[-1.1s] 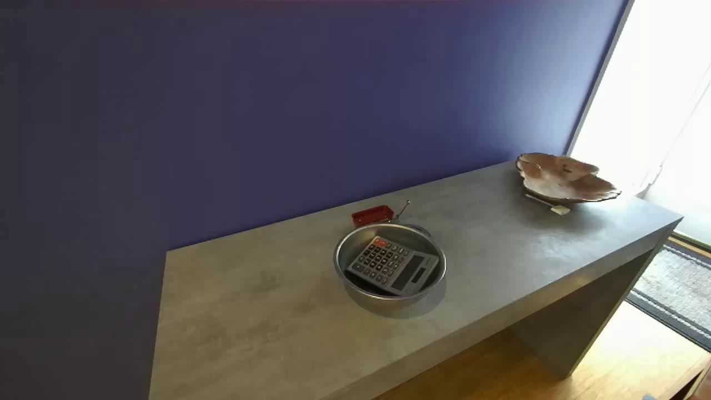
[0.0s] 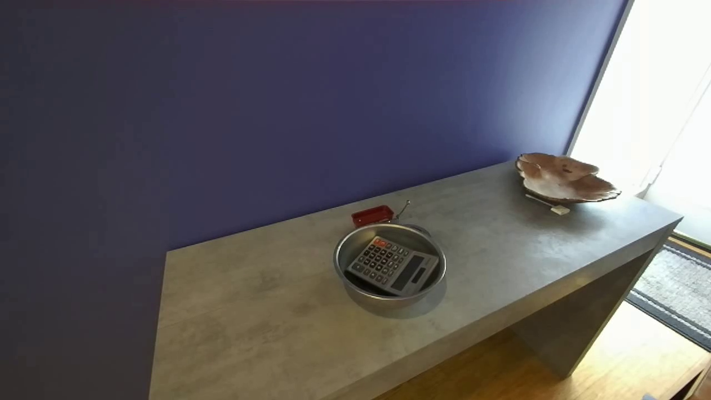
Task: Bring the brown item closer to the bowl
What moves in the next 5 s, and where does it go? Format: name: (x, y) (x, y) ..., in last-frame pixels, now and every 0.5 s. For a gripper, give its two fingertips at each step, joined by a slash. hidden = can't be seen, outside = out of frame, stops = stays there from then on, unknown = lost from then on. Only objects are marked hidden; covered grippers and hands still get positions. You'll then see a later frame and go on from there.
gripper: outside outside outside outside (707, 172)/(687, 145) (648, 192)/(626, 163) (666, 180)/(649, 153) (660, 183)/(645, 156) (638, 193)/(631, 167) (627, 194)/(624, 172) (614, 197)/(611, 177)

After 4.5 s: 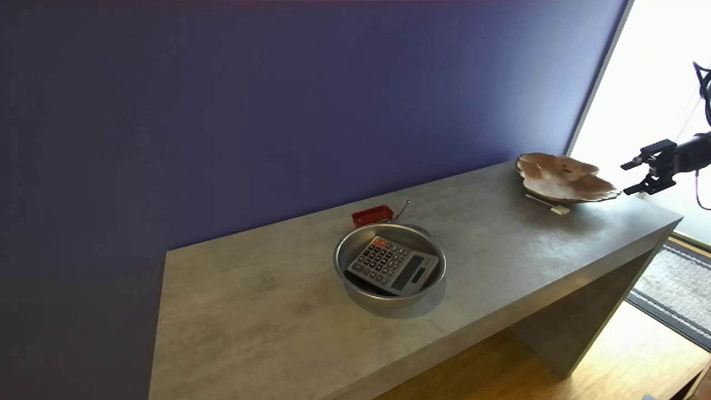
brown wooden dish: (564, 180) (564, 180) (564, 180) (570, 172) (576, 164) (587, 172) (573, 187) (549, 190) (523, 194) (492, 204) (473, 209)
gripper: (628, 194)/(625, 171) (615, 197)/(612, 176) (599, 198)/(595, 186) (595, 193)/(594, 190) (600, 182)/(600, 179) (628, 189)/(628, 186) (601, 197)/(600, 195) (590, 200)/(590, 198) (561, 203)/(561, 201) (524, 216)/(523, 214) (506, 217)/(505, 215)

